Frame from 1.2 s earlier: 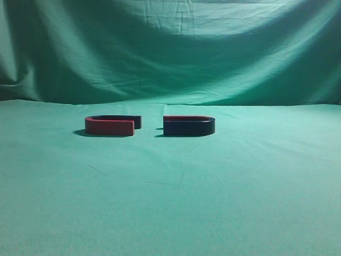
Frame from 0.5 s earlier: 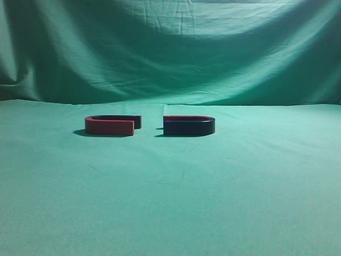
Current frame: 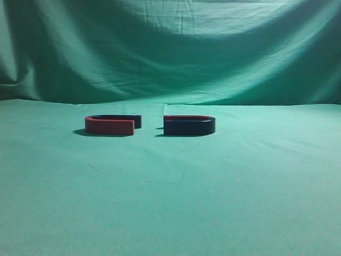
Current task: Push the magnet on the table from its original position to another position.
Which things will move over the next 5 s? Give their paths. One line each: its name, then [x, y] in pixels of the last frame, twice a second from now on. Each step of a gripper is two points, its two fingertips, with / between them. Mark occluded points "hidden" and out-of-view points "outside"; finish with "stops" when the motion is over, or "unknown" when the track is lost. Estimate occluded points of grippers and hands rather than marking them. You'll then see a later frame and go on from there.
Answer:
red and dark blue horseshoe magnet: [189, 125] [189, 125] [189, 125] [189, 125] [189, 125] [188, 125] [169, 125] [164, 125] stops
robot's right gripper: outside outside outside [261, 66]/[261, 66] [228, 116]/[228, 116] [219, 128]/[219, 128] [202, 127]/[202, 127] [200, 114]/[200, 114] outside outside outside

